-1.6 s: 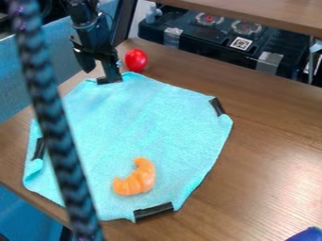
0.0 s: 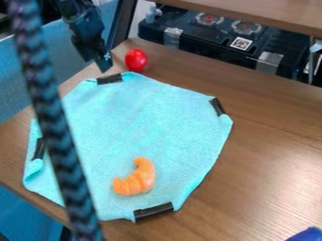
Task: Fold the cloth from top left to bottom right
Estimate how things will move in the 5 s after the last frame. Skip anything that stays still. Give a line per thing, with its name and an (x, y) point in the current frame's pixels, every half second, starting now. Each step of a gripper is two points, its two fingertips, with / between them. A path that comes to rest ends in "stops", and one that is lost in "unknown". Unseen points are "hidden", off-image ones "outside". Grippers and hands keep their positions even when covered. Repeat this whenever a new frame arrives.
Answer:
turquoise cloth with black taped corners: (124, 143) (124, 143) (124, 143) (124, 142) (124, 141) (126, 145) (126, 149) (127, 152) (129, 156) (130, 160) (131, 162)
black robot gripper: (89, 61)/(105, 72) (96, 67)/(108, 76) (103, 74)/(111, 79) (109, 78)/(115, 82) (113, 76)/(119, 80) (135, 86)/(141, 88) (140, 96)/(147, 99) (148, 104)/(155, 107) (157, 130)/(164, 134) (164, 160)/(171, 165) (168, 176)/(174, 181)

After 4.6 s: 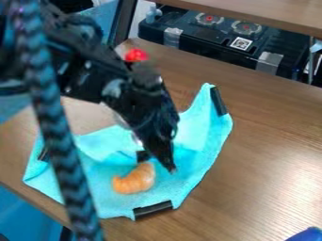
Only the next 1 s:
black robot gripper: (166, 167)/(173, 172) (168, 178)/(175, 184) (169, 185)/(176, 191)

